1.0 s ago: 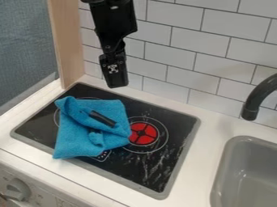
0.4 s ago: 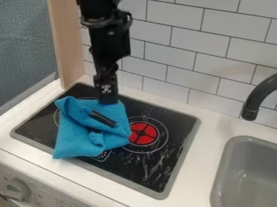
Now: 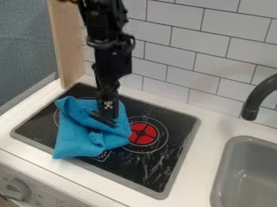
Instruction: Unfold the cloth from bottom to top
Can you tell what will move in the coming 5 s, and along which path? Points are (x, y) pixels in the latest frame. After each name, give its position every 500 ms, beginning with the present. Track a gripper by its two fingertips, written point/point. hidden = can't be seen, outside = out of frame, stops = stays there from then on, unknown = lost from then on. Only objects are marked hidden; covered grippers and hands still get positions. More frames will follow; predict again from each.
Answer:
blue cloth: (90, 127) (90, 127) (90, 127) (90, 127) (90, 127) (90, 121) (90, 118) stops
black robot gripper: (109, 119)/(109, 106) (111, 132)/(111, 117) (110, 136)/(111, 122) (111, 131)/(111, 126) (112, 117)/(112, 113) (111, 92)/(111, 88) (109, 86)/(109, 82) (108, 86)/(108, 82) (109, 87)/(109, 84) (110, 88)/(110, 85) (112, 91)/(111, 84)

